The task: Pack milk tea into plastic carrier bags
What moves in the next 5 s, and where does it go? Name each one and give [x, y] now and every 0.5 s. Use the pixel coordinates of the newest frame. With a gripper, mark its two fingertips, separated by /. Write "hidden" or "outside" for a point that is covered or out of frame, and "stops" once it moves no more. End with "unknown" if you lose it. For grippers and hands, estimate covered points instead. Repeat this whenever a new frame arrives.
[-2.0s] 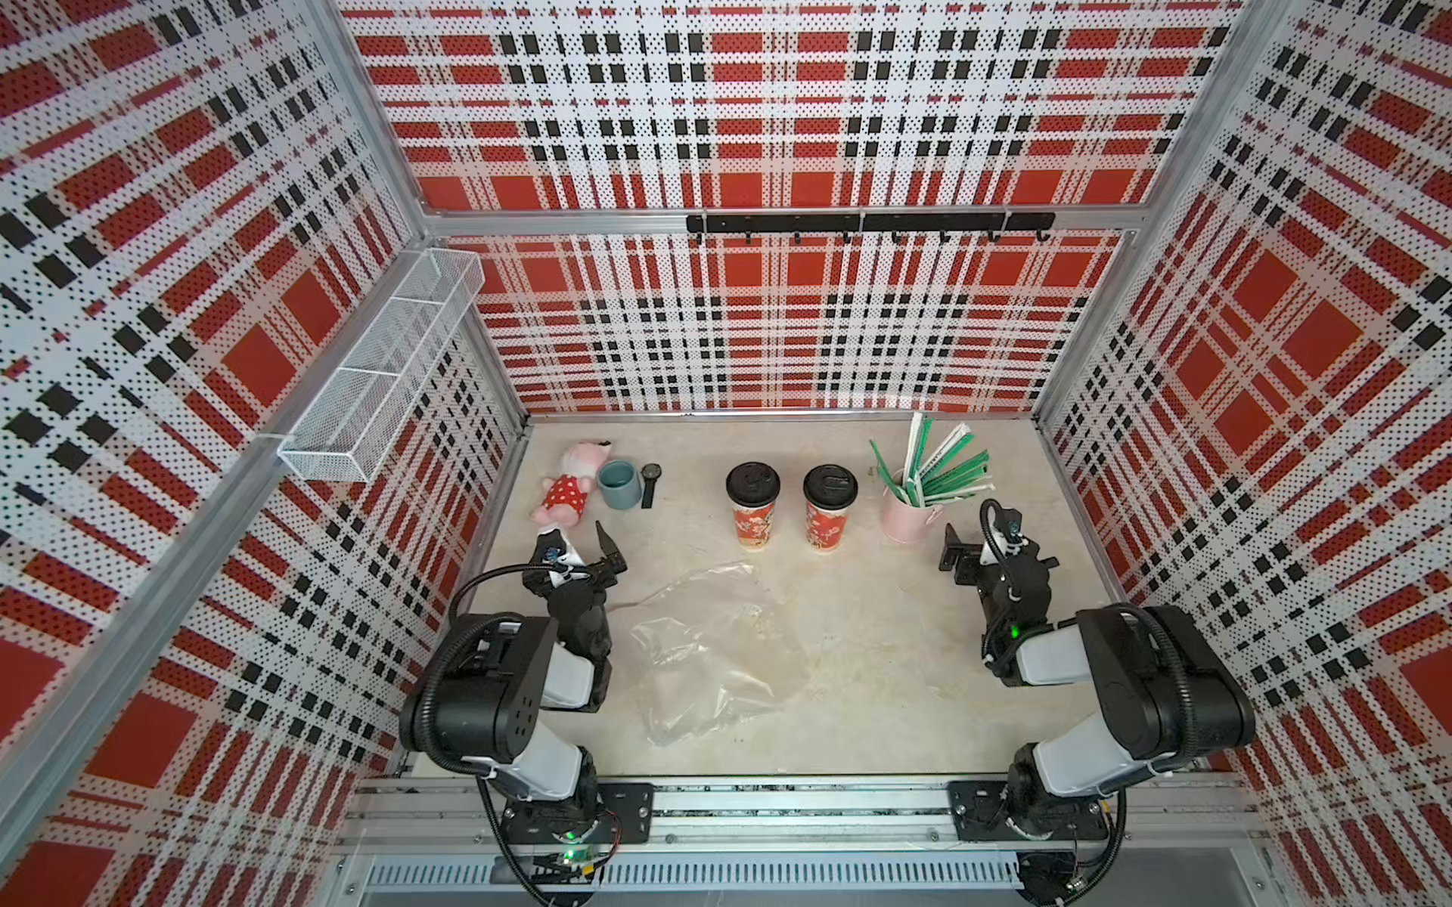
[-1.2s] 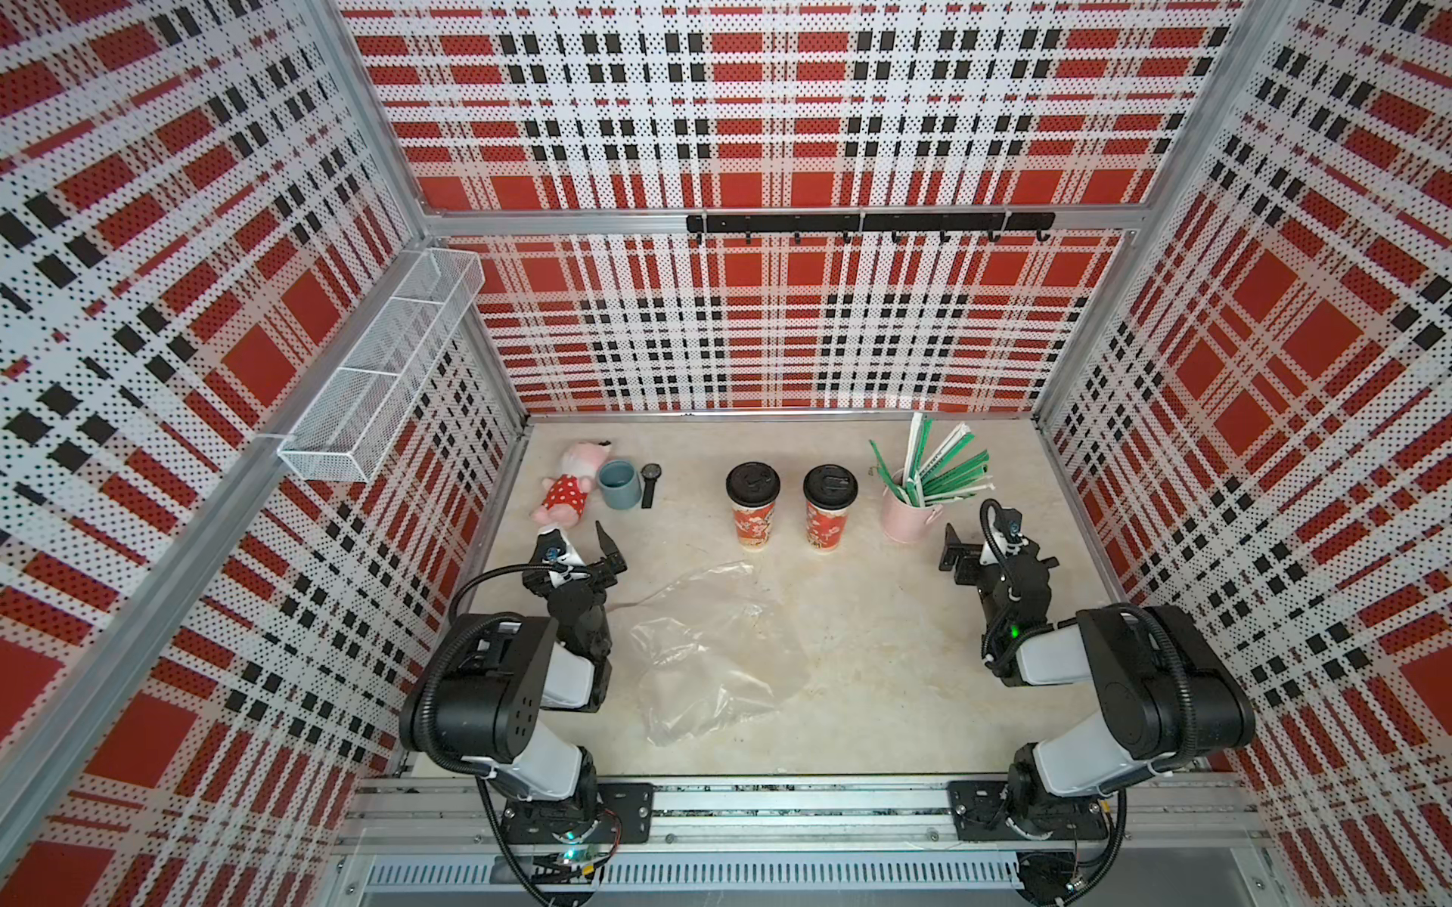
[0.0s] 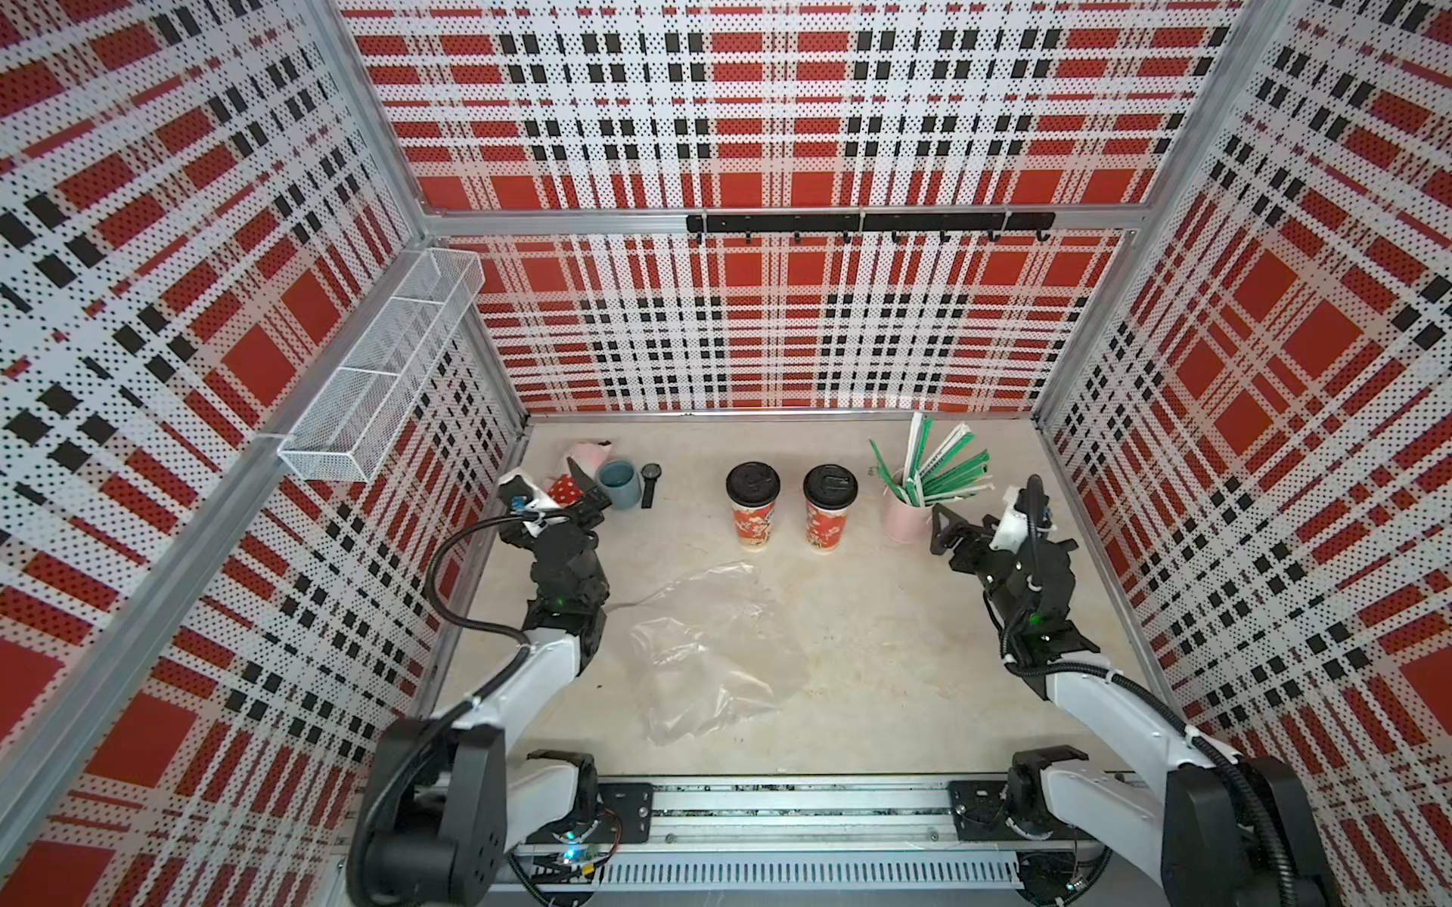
robot's left gripper: [514, 497]/[569, 463] [693, 515]/[747, 501] [747, 592]/[787, 589] [753, 601]/[788, 599] [770, 606]/[779, 606] [781, 585]/[783, 584] [772, 608]/[802, 607] [773, 612]/[796, 611] [782, 611]/[784, 611] [782, 604]/[821, 605] [780, 618]/[807, 619]
robot's right gripper: [935, 507]/[982, 518] [853, 547]/[900, 554] [867, 560]/[918, 567] [866, 562]/[917, 568] [863, 562]/[913, 568] [851, 567]/[898, 573] [850, 571]/[897, 577] [853, 572]/[901, 578] [854, 572]/[901, 578] [856, 572]/[904, 578] [863, 567]/[913, 573]

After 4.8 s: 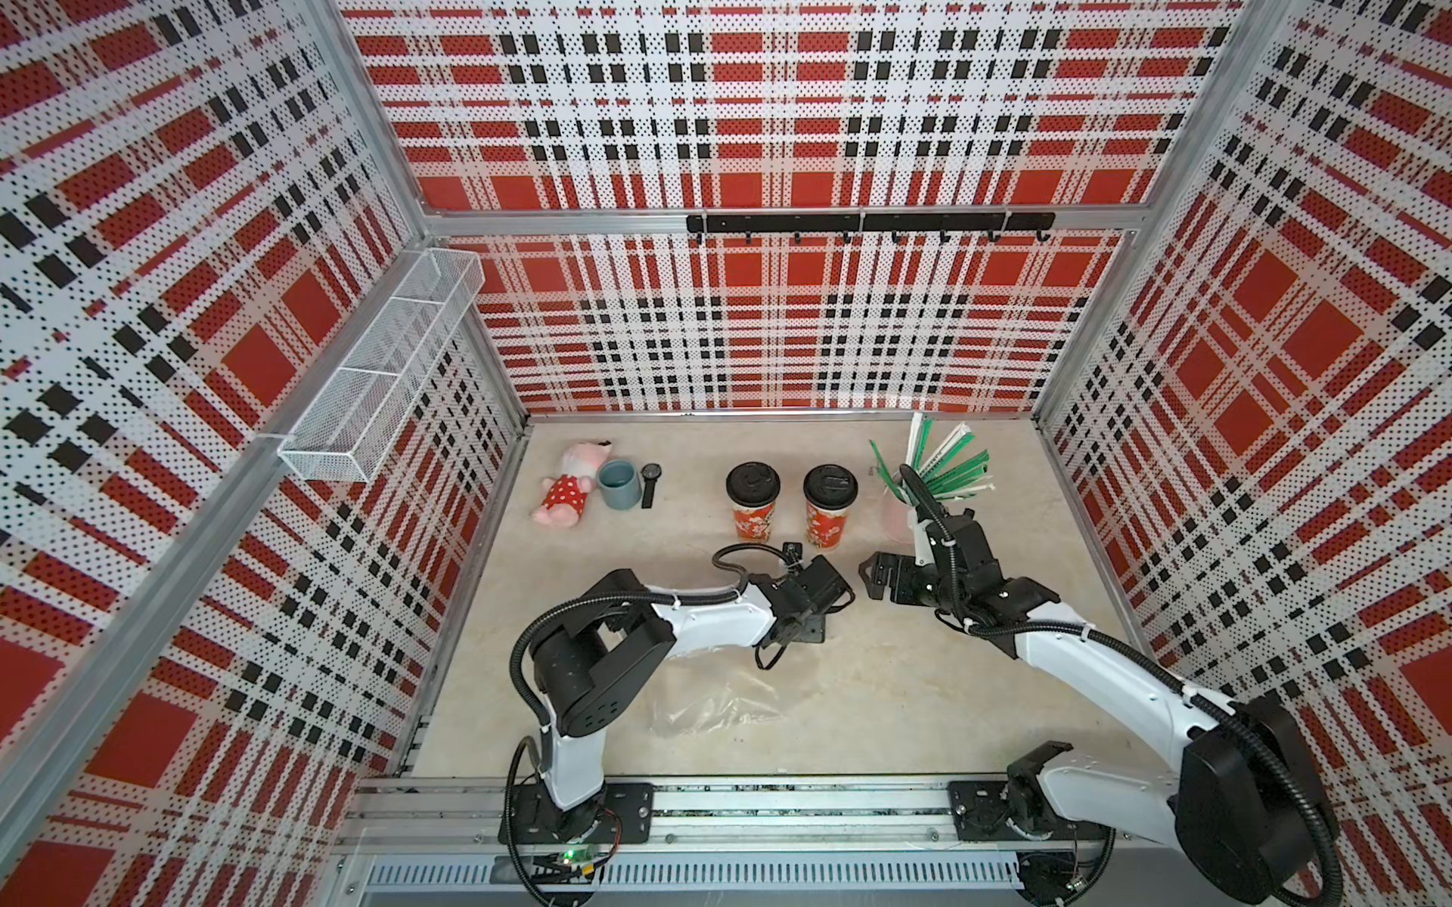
clear plastic bag: [719, 646] [723, 644] [738, 631] [747, 622] [755, 613] [769, 595] [805, 567] [805, 576] [796, 576] [784, 574] [781, 576]
robot's left gripper: [776, 617]/[813, 620] [791, 618]/[797, 618] [801, 576]/[803, 576] [795, 553]/[797, 553] [798, 550]/[799, 550] [799, 540]/[800, 540] [787, 544]/[788, 544] [784, 548]/[785, 548] [777, 539]/[778, 539] [762, 545]/[763, 545] [758, 548]/[759, 548]
robot's right gripper: [861, 569]/[911, 575] [861, 571]/[910, 577] [834, 576]/[874, 580] [806, 590]/[835, 591] [800, 586]/[820, 587] [811, 571]/[824, 570] [824, 558]/[851, 550] [795, 573]/[827, 557] [811, 554]/[841, 542] [805, 543]/[849, 525] [804, 498]/[857, 479]

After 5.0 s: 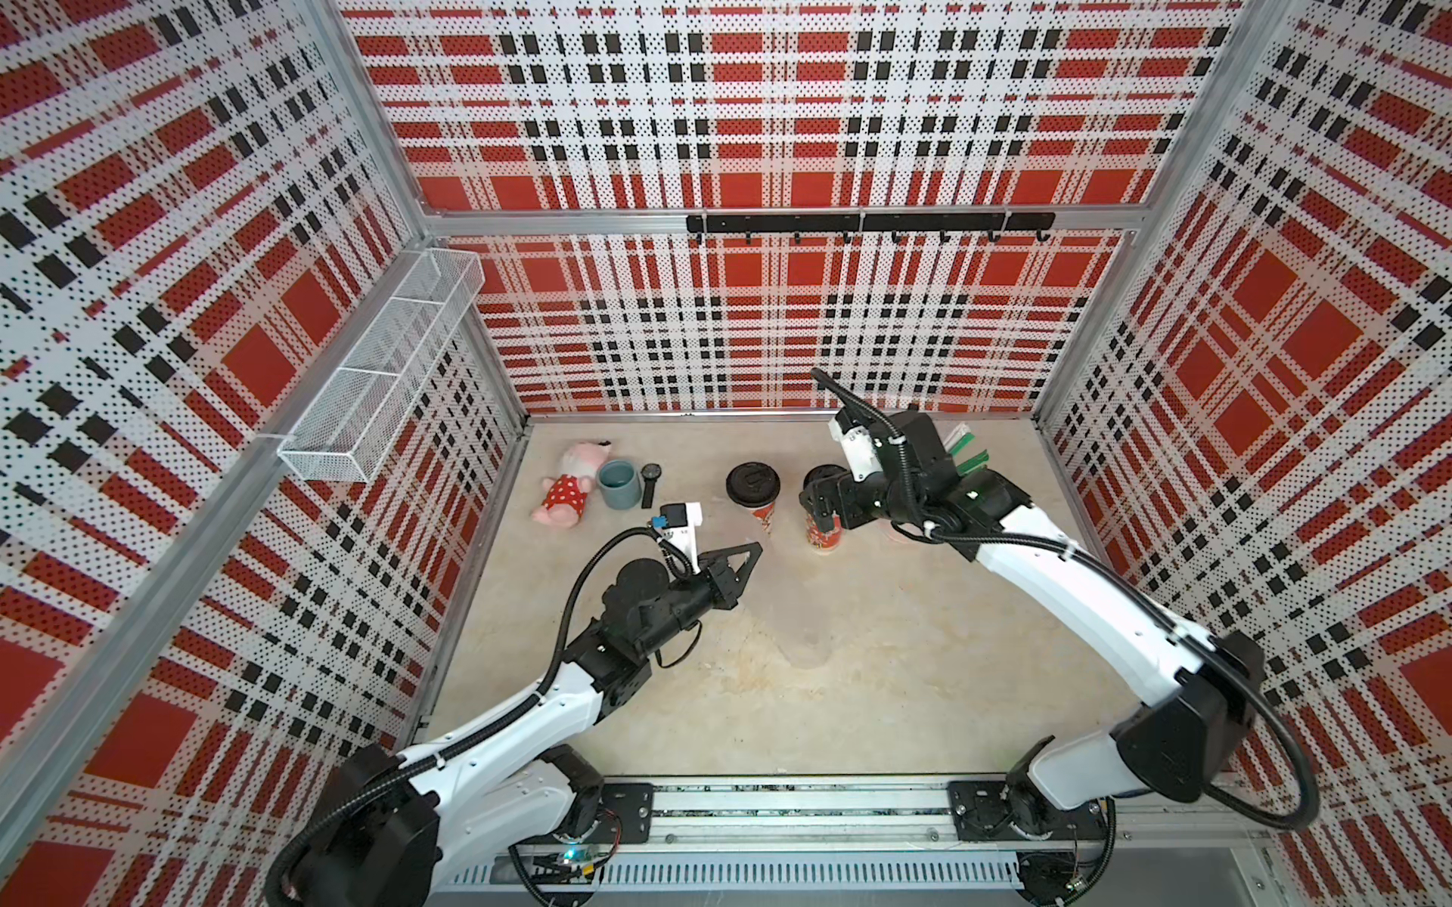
red milk tea cup with black lid: [828, 506] [828, 506] [828, 506] [828, 506] [828, 506] [828, 506] [826, 508] [837, 488] [828, 465] [812, 489] [814, 498]
robot's left gripper: [758, 547]/[759, 547] [767, 535]/[768, 535] [770, 528]/[771, 528] [774, 525]/[775, 524] [761, 534]/[762, 534] [756, 531]/[757, 531] [757, 529]/[758, 529] [759, 527]/[760, 527] [769, 514]/[770, 513] [766, 510]/[767, 509] [755, 516]/[756, 516]
robot's right gripper: [803, 498]/[856, 479] [807, 488]/[861, 473] [808, 489]/[861, 476] [804, 496]/[855, 483] [804, 494]/[855, 481] [804, 496]/[855, 482] [806, 496]/[852, 482] [825, 483]/[873, 467] [827, 469]/[871, 442] [804, 496]/[845, 464] [810, 499]/[853, 468]

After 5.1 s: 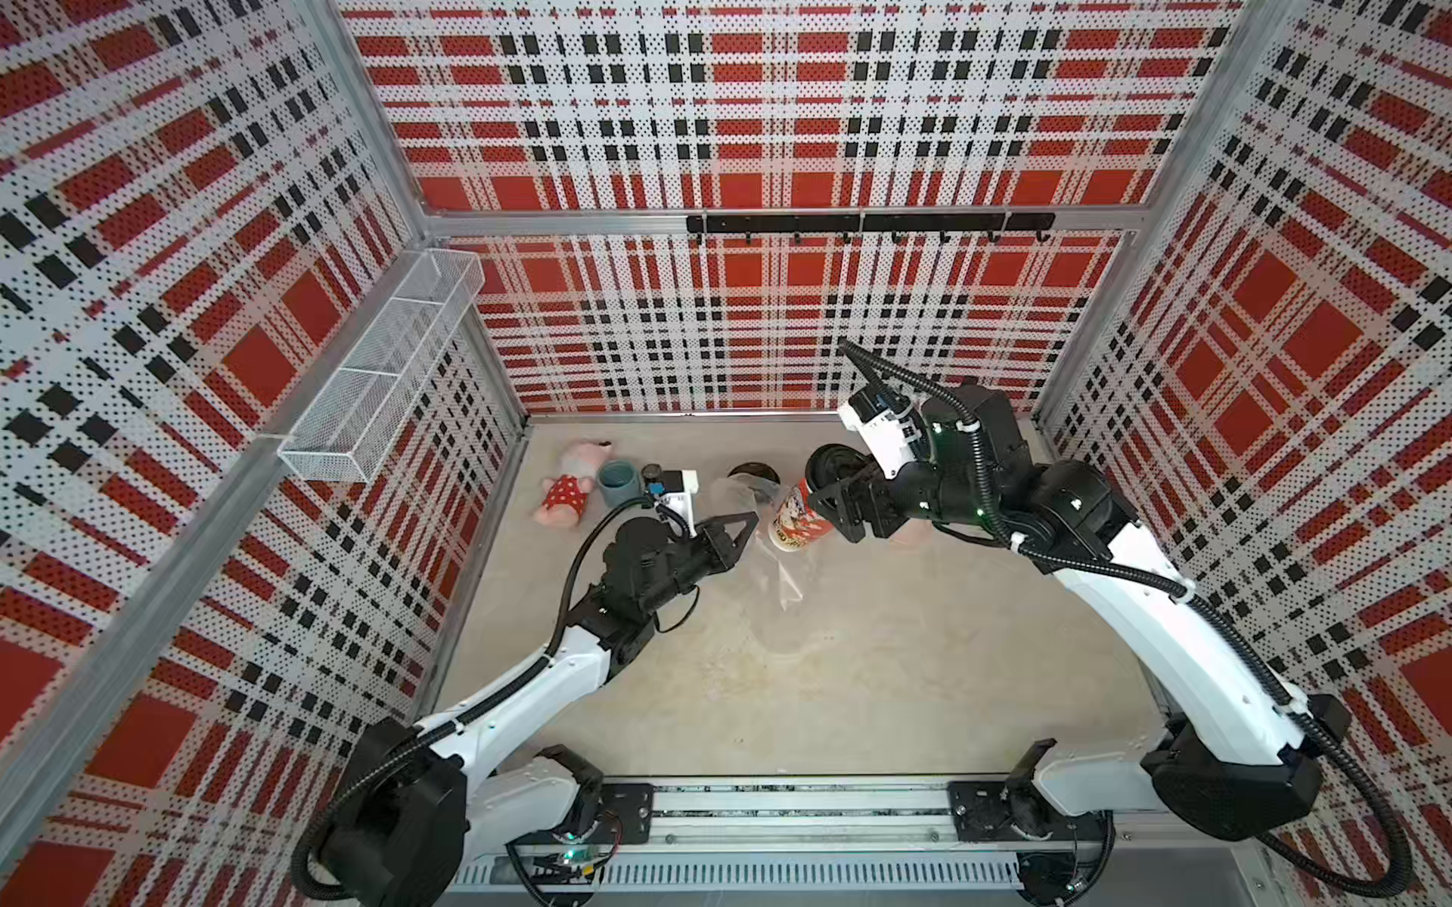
red milk tea cup with black lid: [814, 499] [812, 517] [804, 526] [808, 527] [795, 553] [781, 585] stops
robot's right gripper: [811, 500]/[854, 469] [807, 522]/[846, 489] [798, 530]/[834, 495] [796, 534]/[833, 501] [781, 553]/[819, 519] [775, 560]/[815, 525] [775, 554]/[816, 521] [772, 522]/[810, 496] [795, 510]/[800, 507] [813, 508]/[815, 508] [833, 527]/[835, 526]

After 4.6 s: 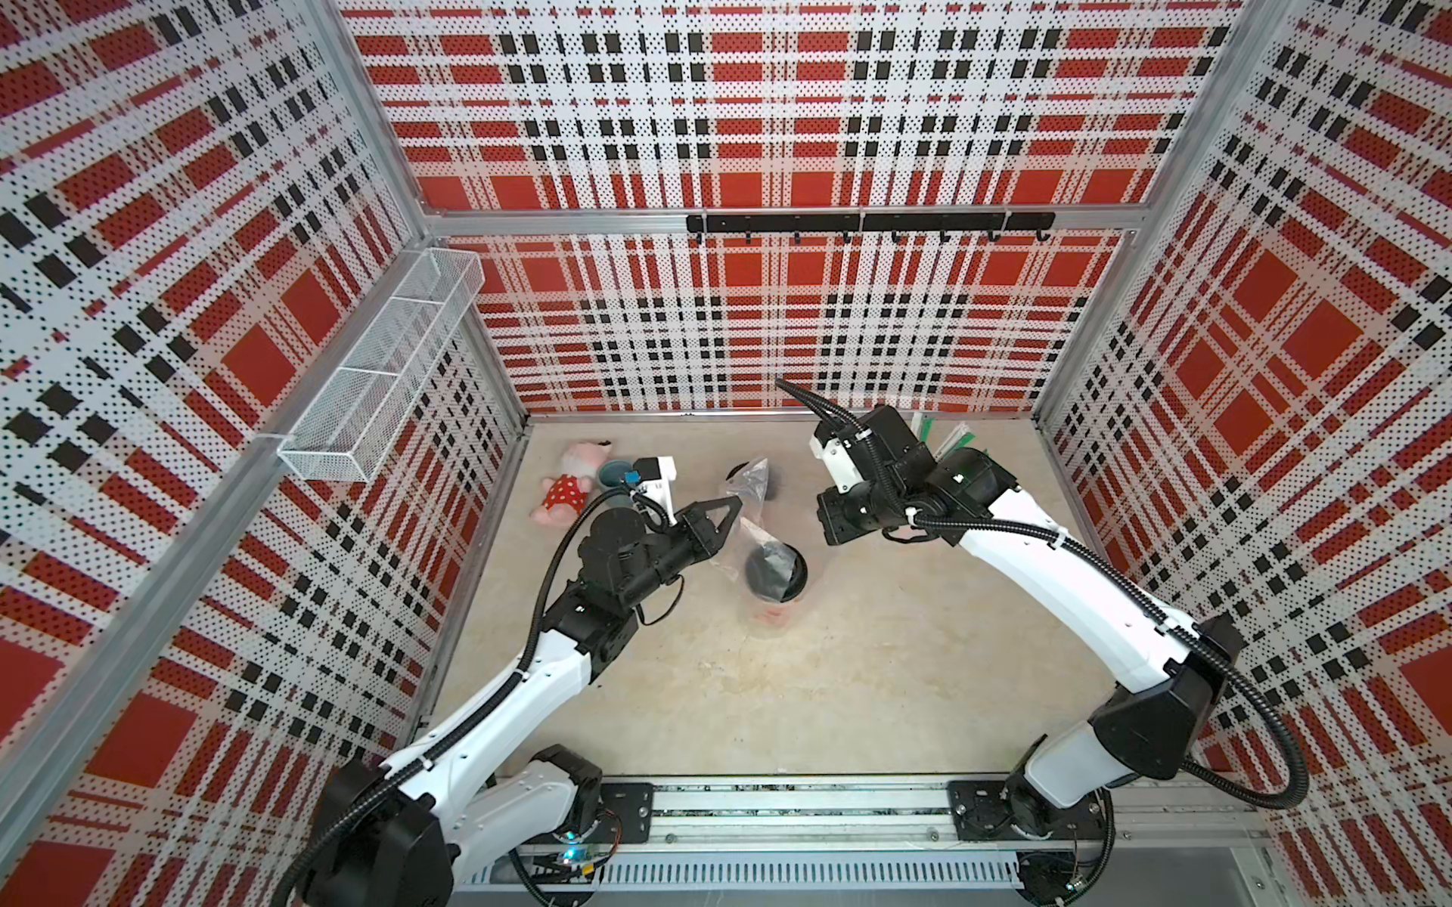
red milk tea cup with black lid: [776, 583] [781, 593] [782, 598] [777, 598] [774, 599] [770, 599] [769, 599] [769, 599] [775, 600] [754, 601] [747, 601]
robot's left gripper: [738, 502]/[739, 501] [729, 517]/[730, 516] [730, 530]/[731, 530] [733, 531]/[734, 531] [722, 528]/[723, 527] stops
robot's right gripper: [822, 514]/[824, 514] [830, 532]/[832, 531] [794, 534]/[808, 530] [770, 491]/[792, 484] [779, 486]/[803, 478] [760, 499]/[797, 486] [755, 507]/[795, 492] [782, 500]/[784, 500] [807, 505]/[809, 504] [820, 519]/[821, 519] [779, 498]/[805, 487]

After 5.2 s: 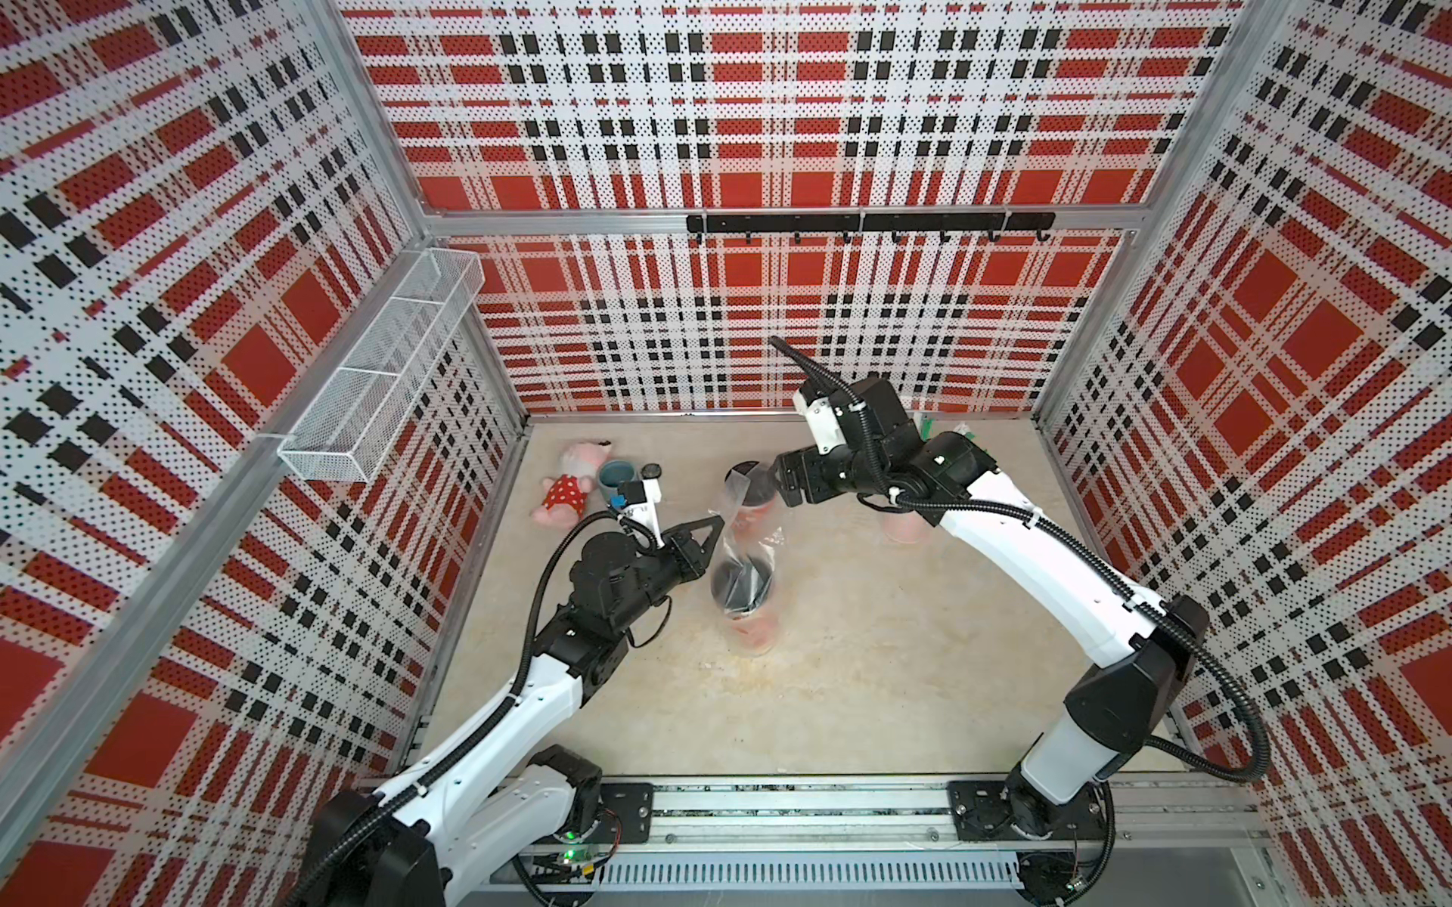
red milk tea cup with black lid: [753, 503] [753, 503] [753, 503] [753, 503] [753, 503] [755, 498] [762, 479] [783, 432] [776, 433] [760, 483] [755, 488]
robot's right gripper: [773, 473]/[822, 457] [748, 429]/[798, 421] [731, 453]/[779, 442] [722, 476]/[771, 459] [724, 478]/[773, 462] [726, 481]/[770, 465] [738, 464]/[782, 449] [758, 399]/[807, 384] [757, 417]/[804, 394] [741, 469]/[782, 446] [738, 472]/[779, 449]

